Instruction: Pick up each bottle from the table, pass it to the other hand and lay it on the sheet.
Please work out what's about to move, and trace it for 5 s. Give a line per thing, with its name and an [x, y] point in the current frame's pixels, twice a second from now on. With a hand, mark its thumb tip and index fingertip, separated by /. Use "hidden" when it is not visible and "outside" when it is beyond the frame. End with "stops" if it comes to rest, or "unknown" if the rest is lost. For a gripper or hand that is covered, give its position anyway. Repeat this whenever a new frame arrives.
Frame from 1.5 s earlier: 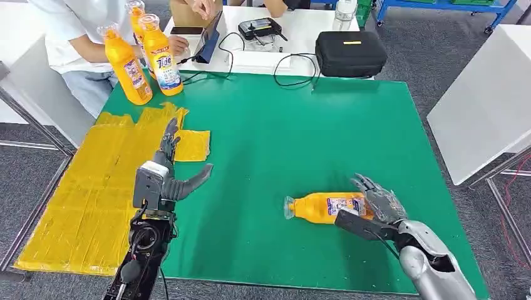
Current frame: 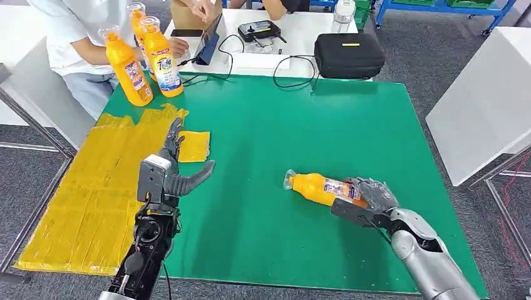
orange detergent bottle: [329, 191] [314, 177] [305, 155] [296, 136] [276, 137] [258, 137] [251, 136] [238, 141] [235, 143] [235, 143] [219, 137]
left robot hand: [213, 162]/[179, 119] [217, 162]/[184, 116] [228, 162]/[201, 111] [243, 160]/[226, 105] [250, 156]/[238, 102] [254, 151]/[248, 99] [253, 148]/[246, 97] [252, 149]/[247, 99] [251, 148]/[251, 119] [251, 147]/[248, 120] [236, 137]/[228, 111]
right robot hand: [340, 204]/[348, 180] [325, 194]/[334, 168] [313, 179]/[326, 150] [301, 168]/[319, 135] [283, 168]/[298, 135] [266, 169]/[281, 135] [259, 167]/[275, 133] [243, 172]/[256, 136] [238, 172]/[252, 139] [236, 175]/[253, 140] [240, 181]/[267, 133]
human hand on the left: [185, 41]/[188, 46] [185, 40]/[188, 45] [185, 40]/[188, 44] [185, 40]/[188, 44] [185, 40]/[188, 44] [185, 40]/[188, 44] [185, 40]/[188, 44] [185, 40]/[188, 44] [188, 38]/[192, 44] [189, 39]/[197, 43] [189, 38]/[200, 42]
human hand on the right: [203, 19]/[208, 20] [203, 18]/[208, 19] [203, 17]/[208, 18] [203, 17]/[208, 17] [204, 17]/[209, 17] [204, 17]/[209, 17] [204, 17]/[209, 17] [204, 17]/[209, 17] [207, 10]/[214, 10] stops

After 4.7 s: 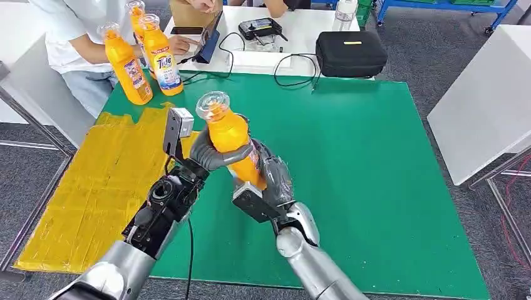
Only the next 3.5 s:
orange detergent bottle: [235, 143] [209, 133] [182, 114] [131, 124] [112, 140] [109, 155] [118, 165] [124, 171]
left robot hand: [251, 147]/[247, 120] [227, 131]/[215, 105] [207, 123]/[171, 93] [162, 140]/[156, 108] [144, 158]/[144, 126] [138, 172]/[140, 142] [141, 183]/[148, 153] [143, 189]/[153, 160]
right robot hand: [235, 177]/[253, 141] [243, 184]/[276, 128] [267, 176]/[314, 121] [287, 176]/[341, 118] [291, 177]/[345, 117] [290, 178]/[342, 117] [286, 176]/[337, 115] [284, 176]/[334, 114]

